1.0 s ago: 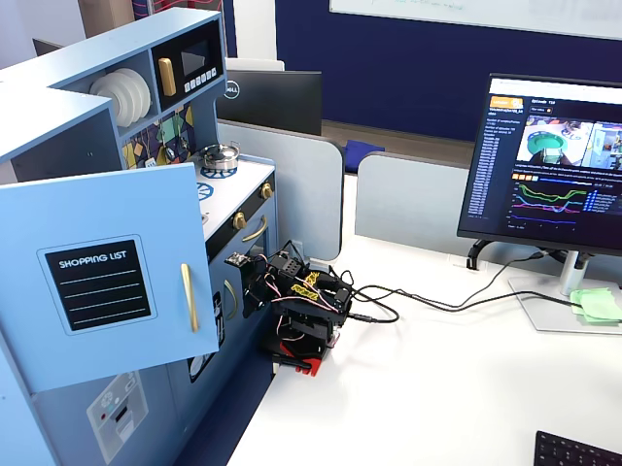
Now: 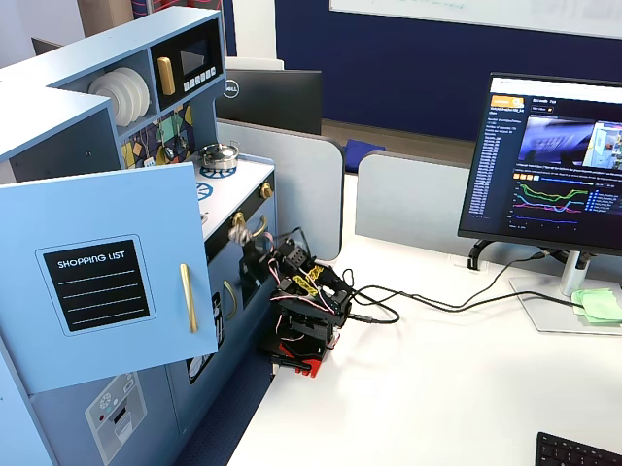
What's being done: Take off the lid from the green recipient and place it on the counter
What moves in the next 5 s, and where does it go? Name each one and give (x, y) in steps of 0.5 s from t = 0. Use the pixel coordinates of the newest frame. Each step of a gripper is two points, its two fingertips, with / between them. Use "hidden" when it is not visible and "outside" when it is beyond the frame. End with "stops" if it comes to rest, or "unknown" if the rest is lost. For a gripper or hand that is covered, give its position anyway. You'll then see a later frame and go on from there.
green plastic lid: hidden hidden hidden hidden hidden hidden (201, 154) (205, 176) (208, 193) stops
black robot gripper: (245, 293)/(248, 291) (220, 262)/(223, 255) (194, 230)/(199, 219) (174, 205)/(178, 191) (173, 208)/(177, 196) (173, 205)/(175, 201) (199, 176)/(200, 171) (210, 183)/(211, 178) (209, 196)/(209, 191) (218, 244)/(221, 240) (236, 301)/(239, 297)

